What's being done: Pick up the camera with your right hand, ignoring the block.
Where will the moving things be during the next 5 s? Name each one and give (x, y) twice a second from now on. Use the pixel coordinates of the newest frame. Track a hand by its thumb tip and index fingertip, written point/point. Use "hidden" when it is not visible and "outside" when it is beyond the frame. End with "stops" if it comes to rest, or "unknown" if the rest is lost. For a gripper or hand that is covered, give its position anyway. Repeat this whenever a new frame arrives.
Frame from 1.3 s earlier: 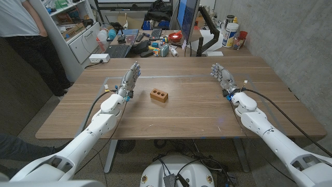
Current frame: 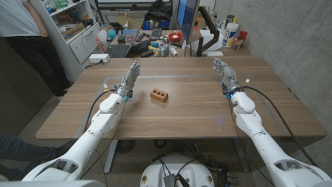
right robot hand: (217, 61)/(215, 59) (218, 60)/(216, 57) (219, 59)/(217, 56) (219, 58)/(217, 55) (220, 59)/(218, 56) (218, 60)/(218, 56) (218, 61)/(218, 57) (217, 62)/(219, 58) (217, 64)/(219, 59) (217, 66)/(219, 60) (217, 68)/(219, 61)

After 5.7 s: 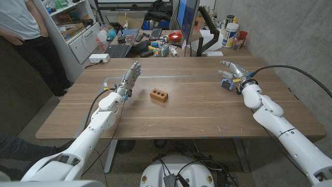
right robot hand: (218, 71)/(220, 62) (219, 71)/(222, 62) (220, 72)/(223, 63) (221, 73)/(224, 64) (221, 74)/(225, 65) (221, 76)/(226, 67) (222, 77)/(226, 69) (222, 79)/(227, 71) (222, 81)/(227, 73) (222, 82)/(227, 75) (222, 83)/(227, 76)

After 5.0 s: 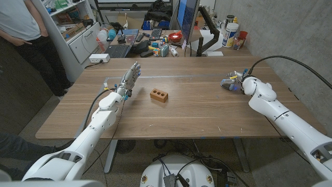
small blue camera: (227, 85) (227, 85) (227, 85) (227, 85) (228, 84) (228, 84) (229, 83) (229, 81) (229, 77) (228, 72) (227, 69)
right robot hand: (222, 83)/(227, 76) (222, 84)/(227, 77) (222, 84)/(227, 78) (223, 85)/(227, 78) (224, 85)/(227, 79) (224, 85)/(227, 79) (225, 85)/(228, 78) (226, 83)/(229, 76) (226, 79)/(228, 72) (225, 75)/(228, 67) (225, 72)/(227, 64)

